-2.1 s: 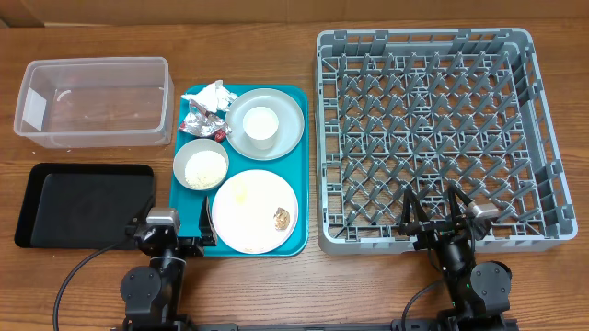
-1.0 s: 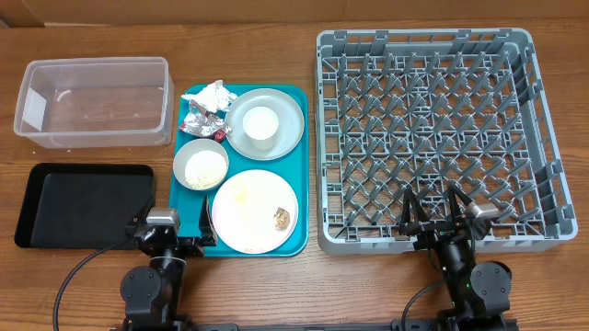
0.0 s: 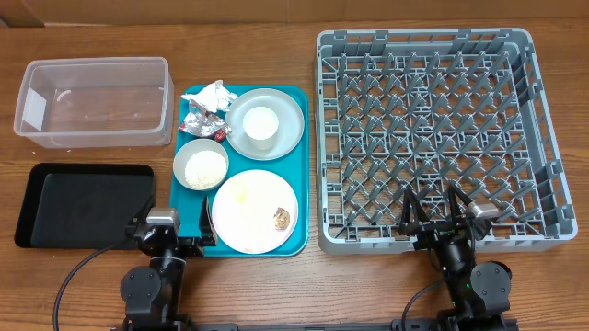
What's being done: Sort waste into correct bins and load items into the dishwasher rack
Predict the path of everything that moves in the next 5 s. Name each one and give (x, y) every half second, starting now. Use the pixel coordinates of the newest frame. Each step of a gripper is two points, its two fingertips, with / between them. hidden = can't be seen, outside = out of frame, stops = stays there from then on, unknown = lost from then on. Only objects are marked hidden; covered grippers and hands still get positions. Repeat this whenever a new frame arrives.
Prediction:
robot's left gripper: (155, 197)/(205, 197) (155, 197)/(205, 197) (155, 197)/(205, 197) (155, 197)/(205, 197) (155, 197)/(205, 198) (186, 189)/(230, 203) (173, 171)/(222, 175) (223, 123)/(267, 130) (236, 122)/(277, 128) (231, 121)/(264, 123) (246, 131)/(247, 131)
robot's right gripper: (408, 190)/(449, 185) (408, 190)/(449, 185) (408, 190)/(449, 185) (396, 198)/(434, 187) (409, 156)/(455, 162) (379, 152)/(419, 159) (381, 153)/(421, 158) (381, 159)/(421, 164) (383, 163)/(424, 170) (385, 163)/(427, 171) (385, 166)/(427, 174)

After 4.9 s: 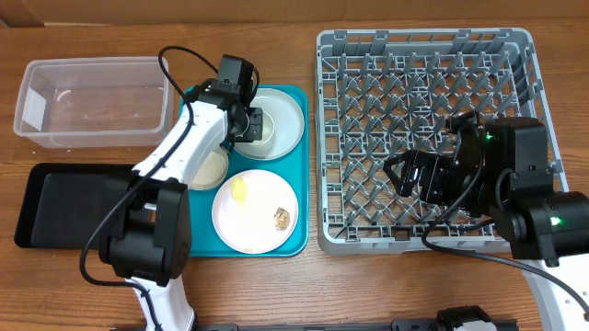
white cup: (258, 129) (251, 116) (247, 100) (284, 136) (283, 135) (280, 134) (278, 152) (284, 156) (293, 163) (292, 162) (284, 140)
robot's left gripper: (244, 130)/(249, 130) (233, 105)/(234, 105) (244, 102)/(245, 102) (277, 135)/(277, 135) (276, 135)/(277, 135) (273, 137)/(273, 137) (267, 150)/(267, 150) (276, 152)/(276, 152) (283, 156)/(283, 156) (276, 151)/(287, 158) (224, 133)/(260, 144)
robot's right gripper: (385, 166)/(427, 173) (377, 161)/(416, 164) (355, 169)/(369, 138) (320, 180)/(320, 135) (309, 165)/(309, 124) (304, 163)/(306, 120) (301, 161)/(304, 119) (312, 201)/(294, 142) (309, 188)/(296, 145) (311, 190)/(296, 150) (300, 159)/(295, 128)

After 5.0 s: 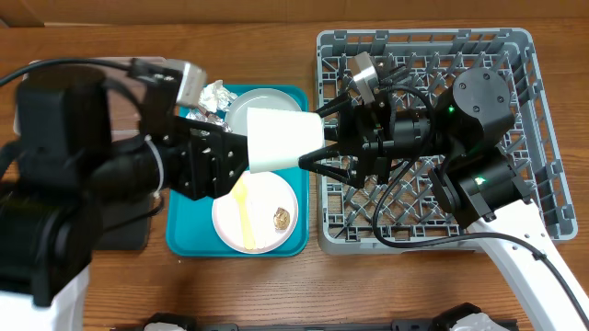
white cup: (284, 140) (307, 102) (385, 114) (461, 166) (457, 187) (451, 192) (451, 193) hidden (451, 193) stops
robot's left gripper: (224, 133)/(260, 144) (169, 147)/(219, 148) (150, 151)/(203, 151) (142, 153)/(198, 151) (143, 153)/(199, 151) (144, 151)/(202, 149) (161, 150)/(213, 145) (139, 188)/(198, 176) (88, 225)/(157, 206) stops
robot's right gripper: (300, 159)/(295, 128) (320, 123)/(323, 103) (390, 126)/(414, 137) (464, 167)/(496, 181) (447, 176)/(476, 189) (445, 162)/(485, 179) (401, 139)/(445, 142) (321, 152)/(355, 147) (231, 207)/(258, 197) (229, 222)/(246, 213) (244, 209)/(246, 208)

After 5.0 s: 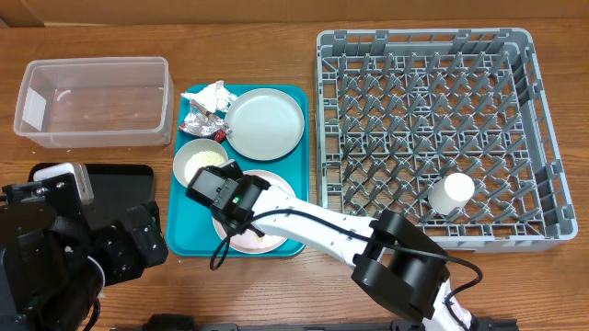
yellow spoon: (247, 208) (316, 143) (330, 159) (330, 166) stops
pale pink fork: (263, 211) (263, 211) (263, 211) (263, 211) (263, 211) (263, 211) (266, 181) (324, 142) hidden hidden hidden
robot's left gripper: (88, 224)/(157, 205) (88, 224)/(157, 205) (88, 224)/(157, 205) (88, 224)/(157, 205) (88, 224)/(157, 205) (88, 224)/(157, 205) (88, 224)/(157, 205) (88, 224)/(157, 205) (88, 224)/(157, 205) (88, 224)/(157, 205) (104, 213)/(170, 197)
robot's right gripper: (244, 209)/(246, 208) (303, 137)/(304, 137) (326, 144)/(348, 140) (253, 182)/(275, 174) (250, 205)/(272, 197) (255, 211)/(261, 209) (258, 179)/(262, 178) (330, 129)/(333, 128) (321, 155)/(344, 148) (275, 165)/(302, 155) (266, 160)/(297, 150)

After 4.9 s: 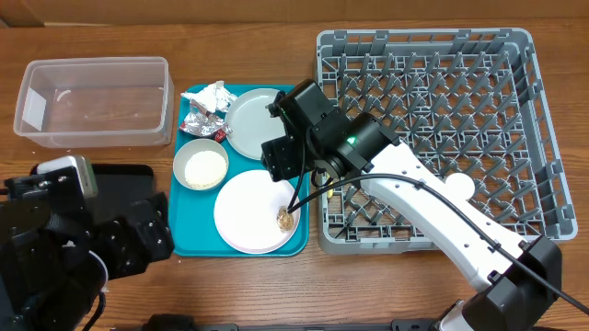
pale pink plate: (257, 211) (257, 211) (257, 211) (257, 211) (257, 211) (257, 211) (257, 211) (252, 207) (246, 204) (241, 200) (172, 216)
brown food scrap: (285, 220) (285, 220) (285, 220) (285, 220) (285, 220) (285, 220) (285, 220) (283, 214) (280, 208) (277, 202) (201, 210)
robot's left gripper: (98, 213)/(165, 196) (112, 202)/(177, 188) (171, 172)/(214, 159) (200, 179)/(247, 177) (167, 242)/(221, 228) (198, 258)/(233, 242) (205, 230)/(228, 218) (218, 225)/(219, 225) (211, 230)/(211, 230) (199, 217)/(199, 217) (116, 251)/(116, 251)
robot's right gripper: (264, 161)/(294, 151) (280, 139)/(317, 129) (330, 139)/(386, 130) (384, 127)/(441, 136) (427, 133)/(483, 154) (418, 131)/(474, 151) (419, 134)/(475, 154) stops

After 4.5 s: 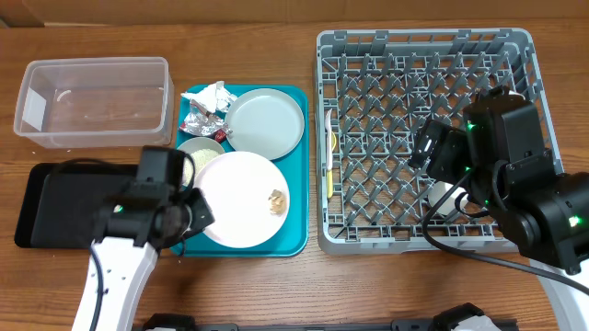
pale pink plate: (241, 200) (172, 216) (103, 232) (63, 244) (58, 227) (56, 211) (57, 195) (100, 154) (214, 134) (274, 147) (266, 137)
brown food scrap: (277, 202) (201, 210) (125, 218) (82, 227) (80, 215) (91, 208) (119, 209) (133, 209) stops
robot's left gripper: (199, 217)/(199, 217) (116, 251)/(116, 251) (60, 283)/(60, 283) (41, 296)/(41, 296) (29, 258)/(29, 258) (22, 226)/(22, 226) (43, 201)/(43, 201) (55, 199)/(55, 199) (159, 117)/(160, 117) (225, 134)/(225, 134) (200, 130)/(200, 130)
robot's right gripper: (419, 135)/(475, 155) (419, 137)/(476, 157) (420, 139)/(476, 159) (420, 139)/(476, 158) (418, 131)/(474, 151) (413, 128)/(468, 148) (413, 135)/(468, 154) (410, 138)/(468, 151) (390, 129)/(441, 125) (330, 155)/(355, 133) (342, 161)/(369, 133)

